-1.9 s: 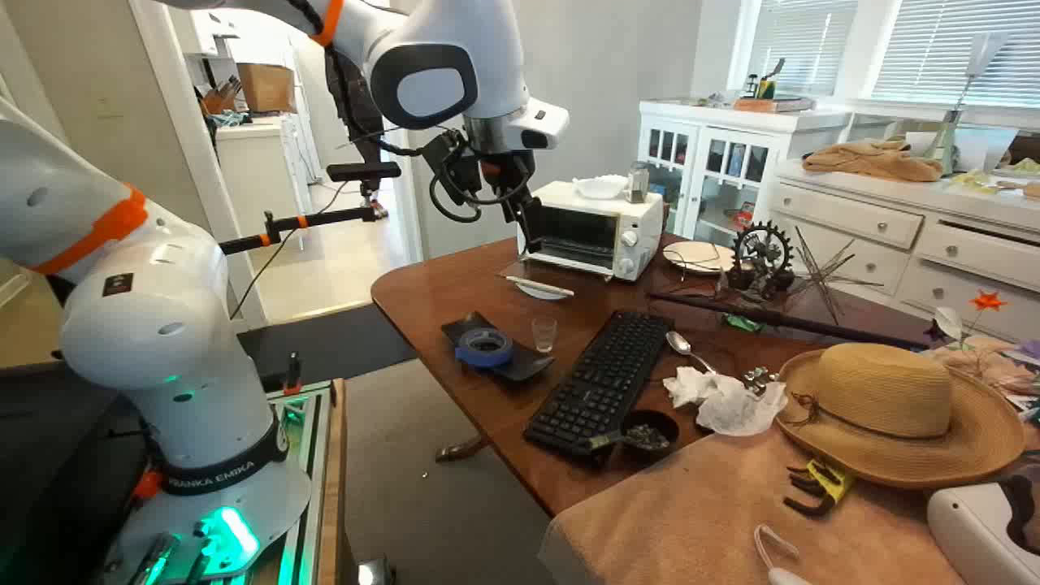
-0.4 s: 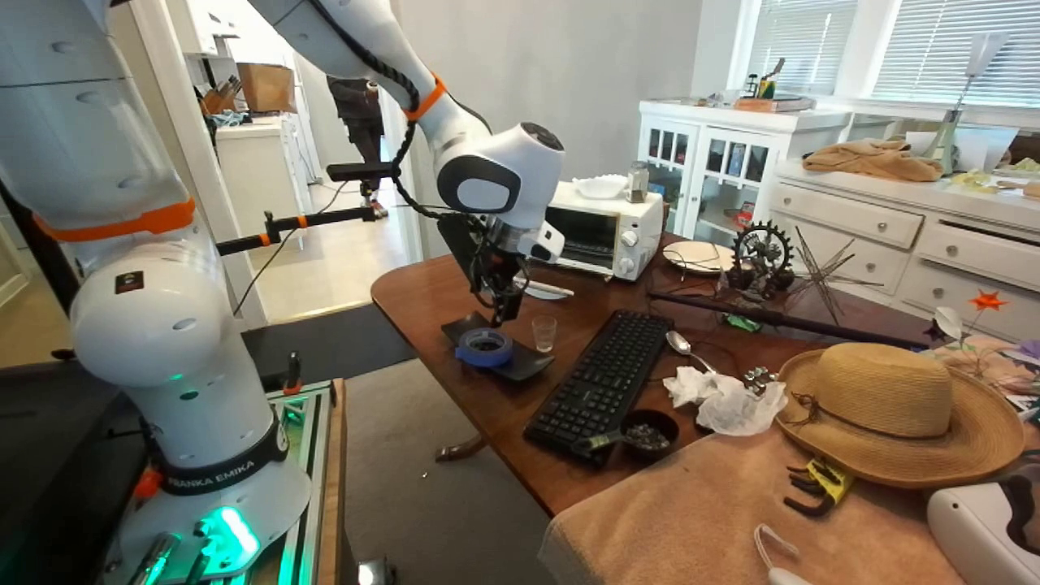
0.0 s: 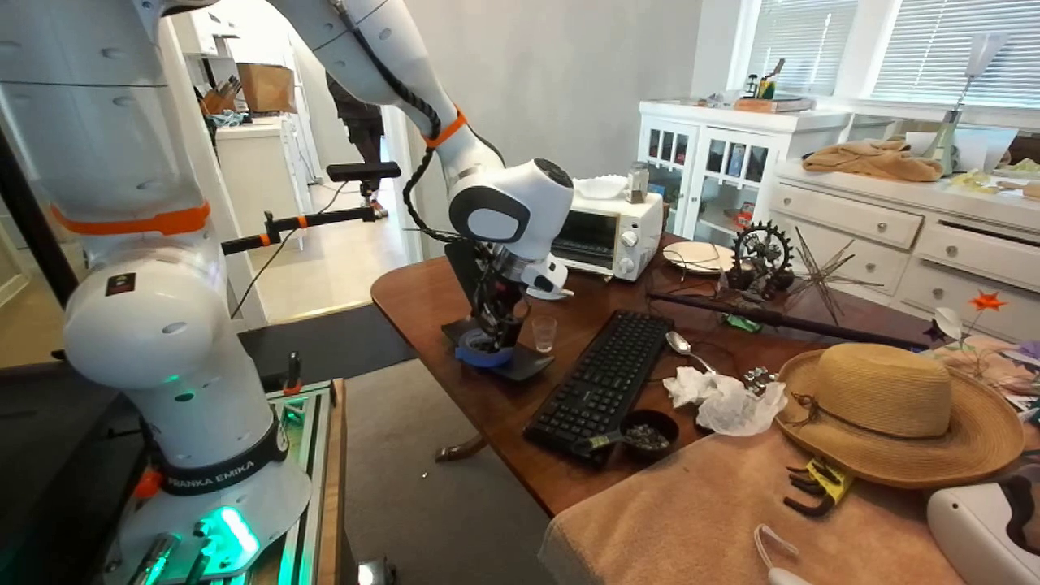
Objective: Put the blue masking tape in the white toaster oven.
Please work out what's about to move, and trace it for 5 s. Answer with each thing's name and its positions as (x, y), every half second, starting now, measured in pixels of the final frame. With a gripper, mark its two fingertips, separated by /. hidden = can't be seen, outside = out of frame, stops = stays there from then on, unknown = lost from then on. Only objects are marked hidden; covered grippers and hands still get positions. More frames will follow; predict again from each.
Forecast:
blue masking tape roll: (484, 348) (483, 349) (484, 349) (484, 345) (484, 336) (492, 285) (536, 219) (545, 222) (562, 228) stops
gripper: (492, 351)/(475, 318) (499, 360)/(486, 330) (499, 362)/(488, 337) (496, 366)/(490, 350) (497, 356)/(494, 349) (510, 300)/(505, 295) (555, 230)/(549, 227) (559, 233)/(553, 230) (583, 246)/(578, 242) stops

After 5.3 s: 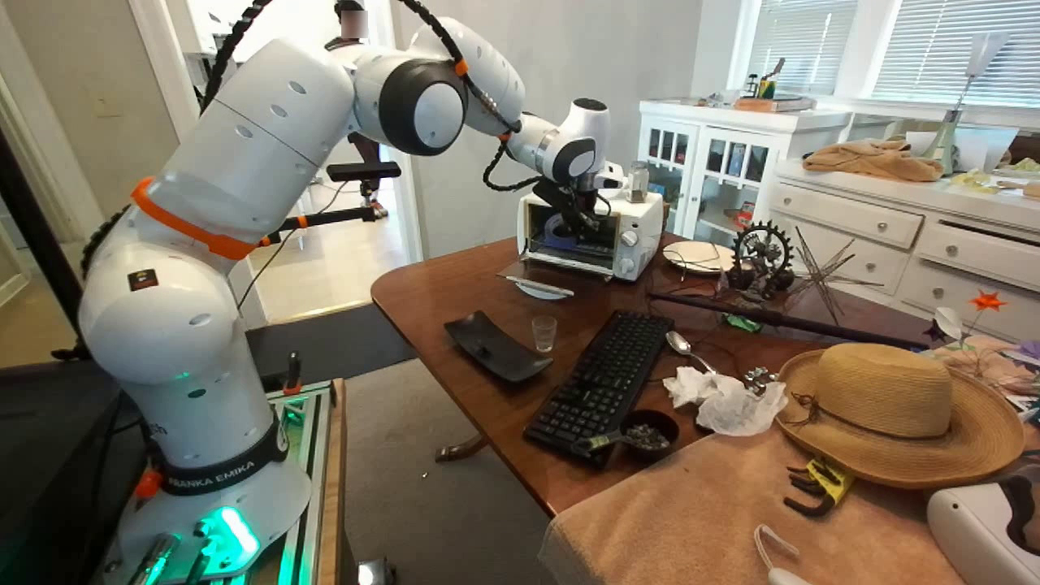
gripper: (580, 244)/(575, 240) (579, 249)/(574, 246) (585, 242)/(580, 239) (590, 239)/(584, 237) (593, 236)/(587, 235) (595, 241)/(589, 239) (596, 242)/(590, 241) (601, 245)/(586, 241) (605, 241)/(579, 234) (596, 225)/(571, 215) (568, 217)/(556, 208)

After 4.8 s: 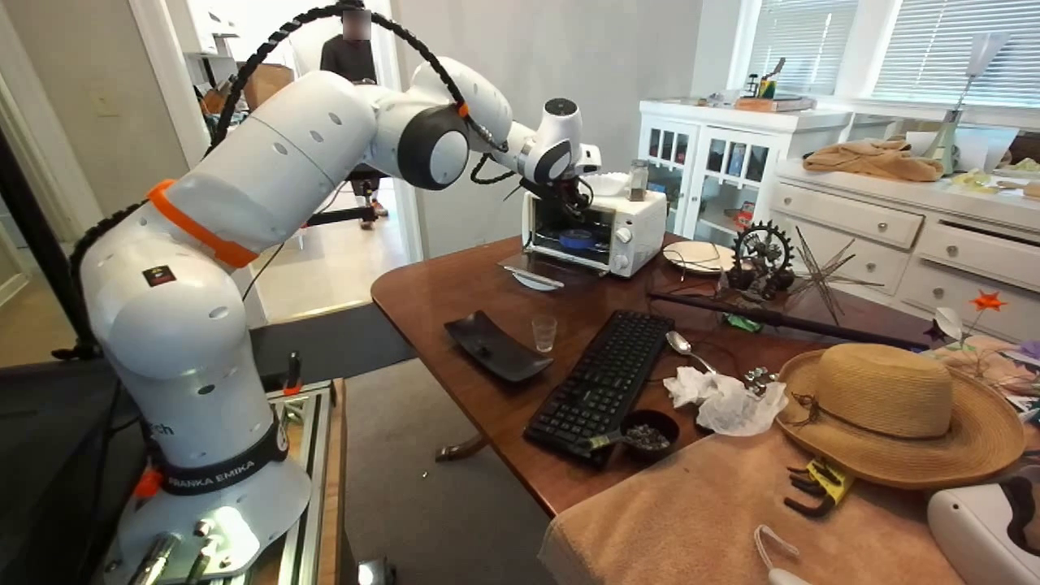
gripper: (577, 218)/(558, 206) (562, 226)/(558, 222) (547, 251)/(547, 250) (548, 253)/(548, 253) (557, 256)/(556, 256) (557, 257)/(556, 257) (555, 254)/(554, 254) (564, 257)/(564, 256) (564, 256)/(564, 256) (566, 244)/(566, 244) (566, 246)/(565, 246)

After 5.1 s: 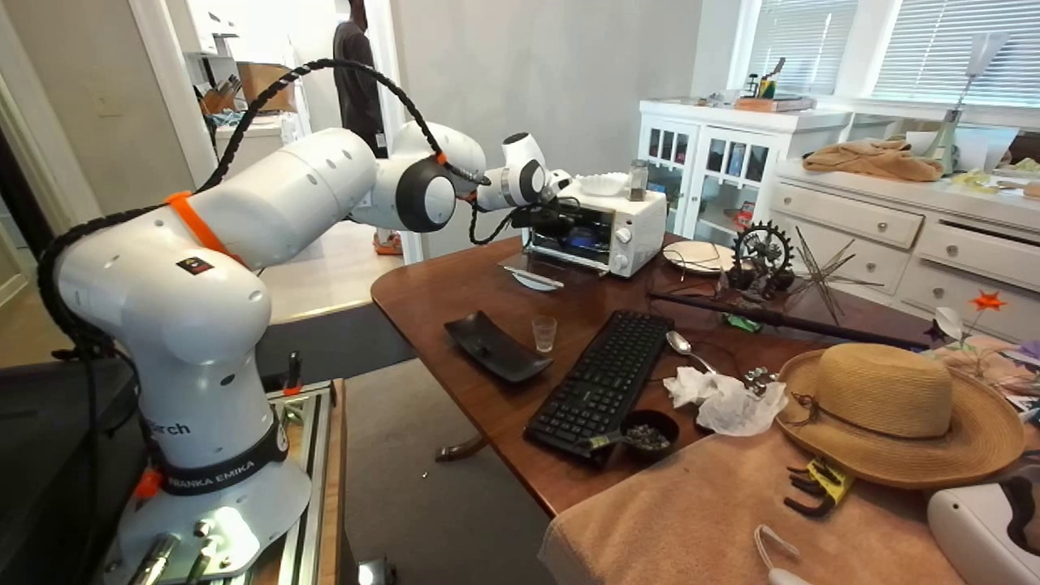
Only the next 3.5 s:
gripper: (565, 245)/(565, 245) (562, 243)/(562, 243) (565, 246)/(565, 246) (571, 244)/(571, 244) (575, 247)/(574, 247) (555, 247)/(555, 247) (541, 252)/(541, 252) (533, 247)/(532, 247)

